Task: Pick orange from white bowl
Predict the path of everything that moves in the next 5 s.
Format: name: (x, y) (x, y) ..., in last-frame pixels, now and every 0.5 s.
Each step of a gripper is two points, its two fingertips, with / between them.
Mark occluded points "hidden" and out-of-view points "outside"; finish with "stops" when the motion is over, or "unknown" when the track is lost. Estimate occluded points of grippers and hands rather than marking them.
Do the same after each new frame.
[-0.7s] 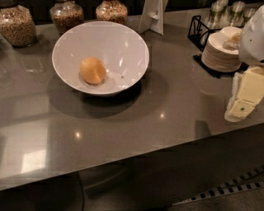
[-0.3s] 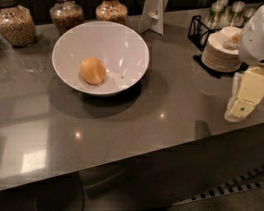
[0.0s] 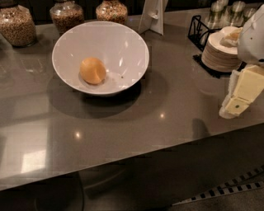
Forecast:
robot gripper: (225, 115)/(221, 42) (198, 100)/(201, 30) (175, 89)/(181, 24) (155, 81)/(161, 20) (135, 74)/(141, 16) (127, 76)/(134, 23) (119, 75)/(126, 31) (109, 72)/(113, 42) (102, 75)/(105, 47) (96, 80)/(99, 49) (93, 84)/(95, 55)

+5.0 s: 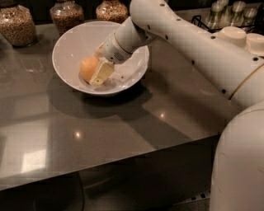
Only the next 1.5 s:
orange: (93, 70) (93, 69) (96, 63) (97, 58)
robot gripper: (93, 84)/(95, 55) (93, 83)/(94, 58) (94, 78)/(96, 53) (96, 73)/(98, 47)

